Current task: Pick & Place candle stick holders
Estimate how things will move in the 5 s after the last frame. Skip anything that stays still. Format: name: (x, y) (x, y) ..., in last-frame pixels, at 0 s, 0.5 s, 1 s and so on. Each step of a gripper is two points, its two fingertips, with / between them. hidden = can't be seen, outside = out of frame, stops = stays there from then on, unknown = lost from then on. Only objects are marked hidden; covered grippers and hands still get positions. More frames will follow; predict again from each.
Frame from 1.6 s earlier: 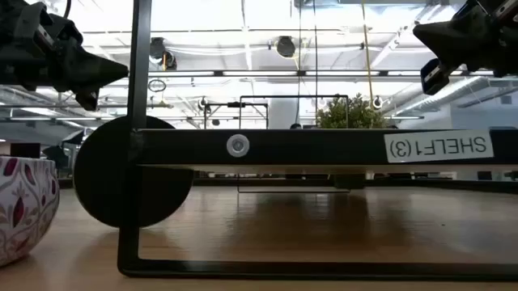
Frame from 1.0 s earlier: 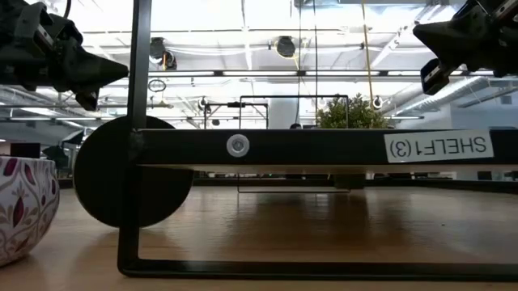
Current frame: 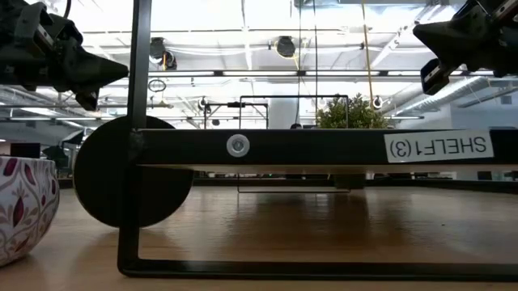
left gripper: (128, 69)/(128, 74) (128, 69)/(128, 74) (128, 69)/(128, 74) (128, 69)/(128, 74) (119, 40)/(120, 46) (110, 10)/(112, 15) (108, 0)/(113, 2) outside outside outside outside
right gripper: (414, 28)/(414, 32) (414, 28)/(414, 32) (414, 28)/(414, 32) (414, 28)/(414, 32) (414, 28)/(414, 32) (414, 28)/(414, 32) (414, 28)/(414, 32) (414, 28)/(414, 32) (405, 29)/(405, 33) (408, 22)/(408, 26) (420, 7)/(420, 10)

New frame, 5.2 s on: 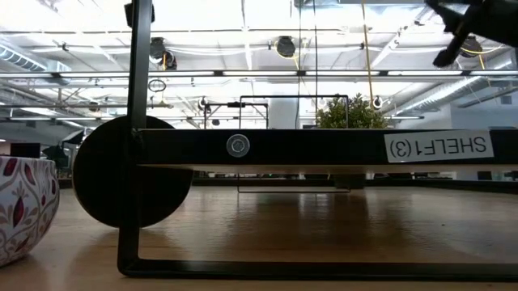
left gripper: outside outside outside (245, 0)/(249, 14) (270, 0)/(273, 17) (298, 38)/(295, 56) (287, 49)/(282, 67) (279, 56)/(275, 73) (270, 59)/(268, 78) (251, 24)/(246, 43) outside

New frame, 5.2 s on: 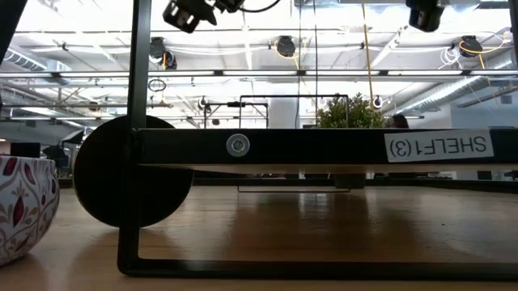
black metal and wood shelf: (316, 141) (316, 141) (316, 141) (316, 141) (316, 141) (303, 140) (289, 139) (281, 138) (266, 132) (255, 121) (252, 104)
gold candlestick holder with black base: (134, 172) (134, 172) (134, 172) (134, 172) (134, 172) (108, 172) (80, 174) (62, 176) (55, 176) stops
right gripper: outside (402, 0)/(404, 36) (393, 57)/(399, 93) (385, 114)/(394, 150) (377, 138)/(389, 179) (364, 138)/(373, 181) (355, 135)/(363, 175) (353, 137)/(362, 173) (345, 140)/(348, 166) (344, 135)/(344, 153) (349, 121)/(349, 136)

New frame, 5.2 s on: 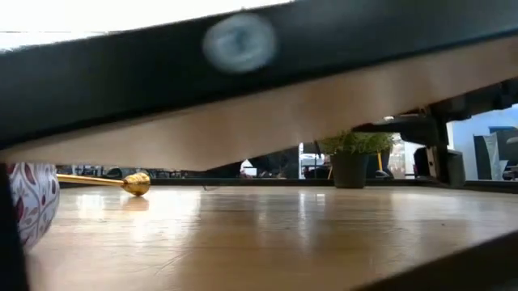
black metal and wood shelf: (251, 97) (271, 88) (289, 75) (295, 44) (289, 14) (273, 4) (256, 2) hidden hidden hidden hidden
right gripper: (351, 115)/(351, 129) (349, 100)/(349, 114) (347, 81)/(347, 95) (343, 48)/(343, 62) (340, 11)/(340, 19) outside outside outside outside outside outside

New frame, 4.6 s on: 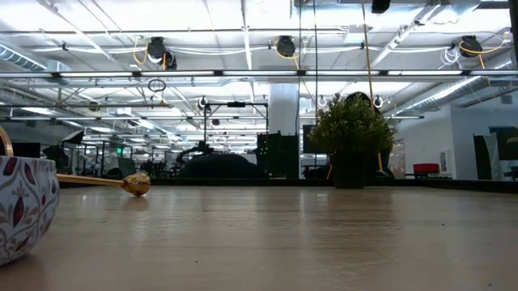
black metal and wood shelf: hidden hidden hidden hidden hidden hidden hidden (160, 16) (166, 20) (193, 26) (204, 34)

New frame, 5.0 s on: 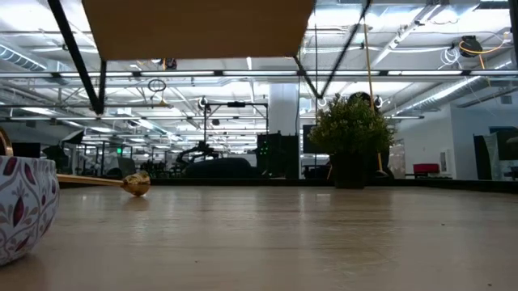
black metal and wood shelf: (204, 34) (225, 40) (295, 50) (301, 57) (303, 60) (305, 64) (307, 66) (309, 65) stops
right gripper: outside outside (301, 0)/(302, 10) (312, 19)/(312, 33) (314, 22)/(315, 36) (317, 25)/(318, 39) (320, 26)/(321, 40) (323, 22)/(324, 37) (326, 20)/(327, 34) (332, 17)/(333, 32) (344, 11)/(345, 26)

